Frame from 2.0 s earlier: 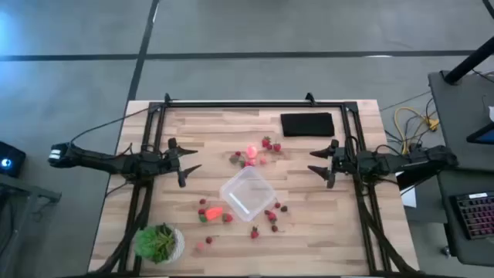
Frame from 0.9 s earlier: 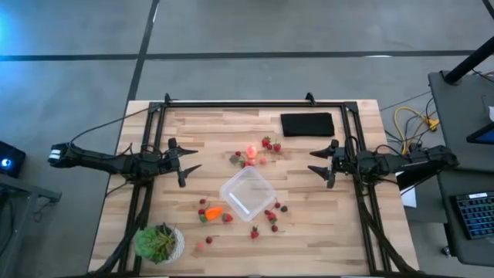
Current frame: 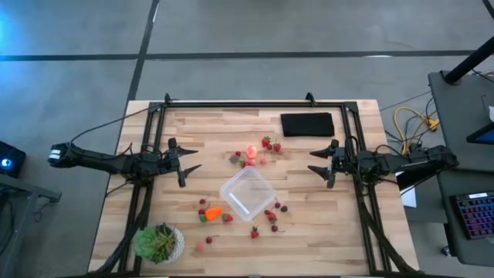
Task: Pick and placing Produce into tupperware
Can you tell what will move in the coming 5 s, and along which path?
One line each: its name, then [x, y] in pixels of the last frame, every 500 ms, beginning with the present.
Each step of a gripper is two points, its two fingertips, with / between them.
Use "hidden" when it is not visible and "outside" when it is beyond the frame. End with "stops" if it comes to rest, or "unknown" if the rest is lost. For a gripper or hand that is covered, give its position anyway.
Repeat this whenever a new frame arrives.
robot's right gripper: [308, 166]/[309, 154] [308, 162]/[310, 154] [315, 140]/[315, 144] [321, 133]/[322, 137] [309, 141]/[312, 141] [299, 147]/[309, 143] [285, 147]/[294, 140] [276, 152]/[284, 146] [271, 152]/[279, 147] stops

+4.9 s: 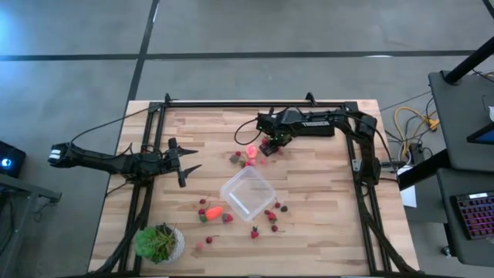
red strawberry: [277, 148] hidden hidden hidden hidden [254, 198] stops
robot's right gripper: [273, 150]/[278, 146] [270, 162]/[273, 157] [263, 186]/[264, 179] [257, 197]/[260, 191] [259, 176]/[268, 166] [269, 147]/[277, 141] [266, 153]/[274, 147] [265, 150]/[273, 144] [266, 149]/[271, 146] [263, 150]/[267, 148] [255, 173]/[259, 171]

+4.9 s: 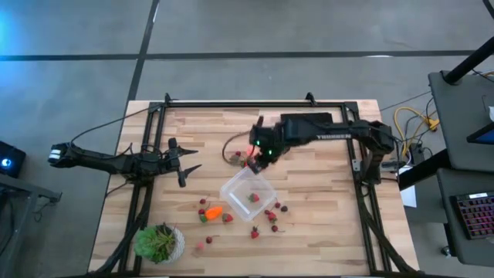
robot's right gripper: [257, 166]/[261, 164] [246, 188]/[251, 183] [261, 152]/[271, 146] [261, 142]/[271, 138] [263, 141]/[274, 140] [260, 142]/[271, 142] [260, 142]/[270, 142] [261, 144]/[268, 144] [253, 142]/[259, 141] [250, 174]/[256, 170] [246, 184]/[256, 177]

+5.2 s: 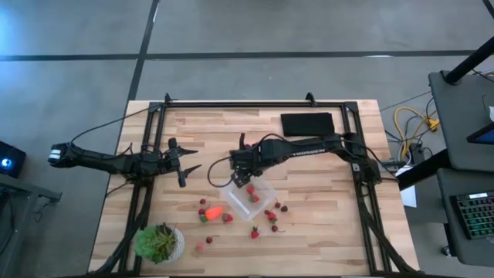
robot's right gripper: [244, 176]/[254, 169] [262, 163]/[271, 158] [257, 162]/[266, 158] [259, 163]/[267, 159] [261, 163]/[266, 160] [260, 161]/[263, 159] [250, 161]/[253, 159] [250, 182]/[253, 179] [250, 181]/[253, 179] [249, 183]/[252, 180] [243, 173]/[252, 166]

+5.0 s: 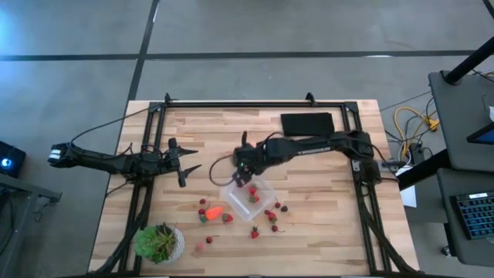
robot's right gripper: [243, 173]/[252, 166] [247, 152]/[258, 147] [242, 149]/[256, 144] [243, 153]/[258, 150] [244, 154]/[258, 151] [245, 153]/[256, 151] [244, 150]/[254, 149] [244, 150]/[253, 149] [241, 174]/[250, 171] [244, 190]/[253, 182] [255, 194]/[261, 178]

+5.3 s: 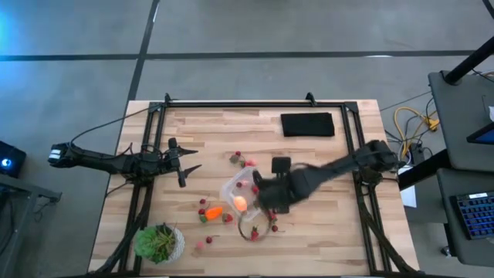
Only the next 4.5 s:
robot's right gripper: [274, 193]/[274, 175] [286, 207]/[293, 191] [291, 211]/[298, 196] [288, 214]/[289, 198] [285, 216]/[287, 200] [284, 214]/[286, 201] [282, 215]/[285, 202] [283, 212]/[284, 204] stops

